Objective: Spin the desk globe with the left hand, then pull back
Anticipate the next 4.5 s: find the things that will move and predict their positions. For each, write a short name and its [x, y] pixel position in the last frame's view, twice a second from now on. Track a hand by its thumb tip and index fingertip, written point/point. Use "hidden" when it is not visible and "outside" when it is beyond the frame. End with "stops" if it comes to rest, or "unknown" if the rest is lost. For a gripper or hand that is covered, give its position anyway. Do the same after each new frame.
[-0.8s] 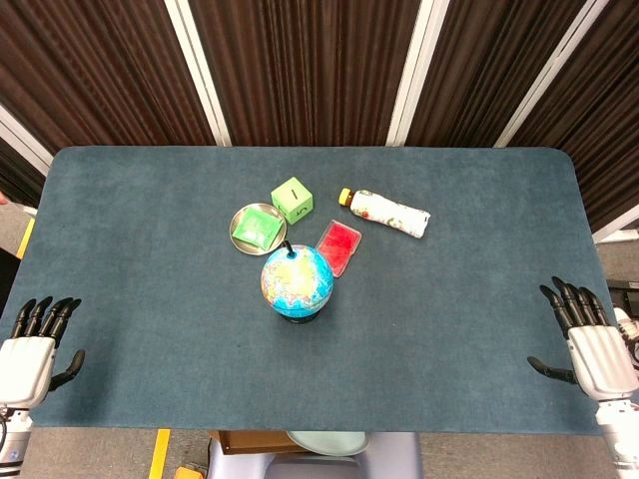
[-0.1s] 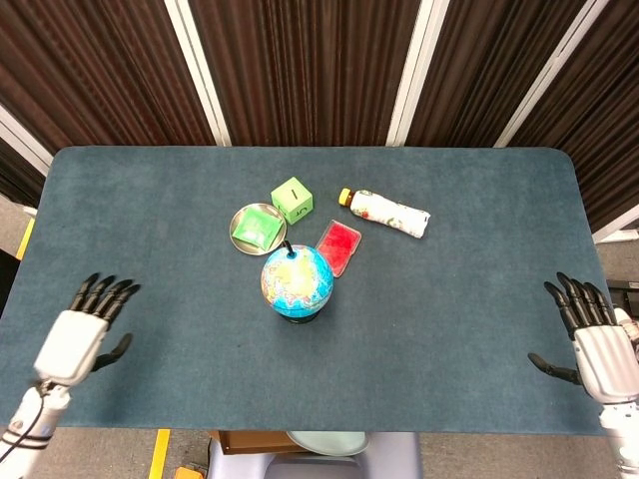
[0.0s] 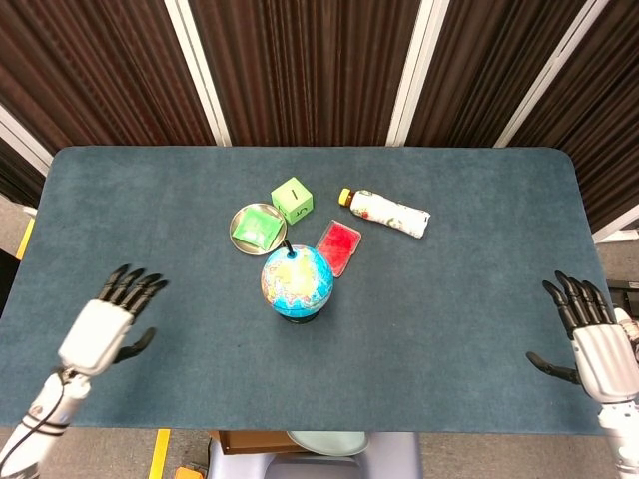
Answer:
left robot hand: [154, 328]/[168, 281] [261, 313]/[289, 266] [307, 299]/[340, 252] [312, 296]/[343, 249] [270, 289]/[297, 242] [291, 305]/[321, 256] [323, 301]/[357, 253] [313, 292]/[342, 244] [265, 288]/[289, 237] [205, 280]/[212, 223]
right robot hand: [527, 353]/[543, 281] [526, 353]/[542, 281] [530, 355]/[547, 282] [540, 353]/[561, 280] [540, 353]/[561, 279] [537, 355]/[556, 282] [542, 357]/[562, 284] [541, 357]/[562, 284] [535, 357]/[553, 283] [543, 358]/[560, 284]

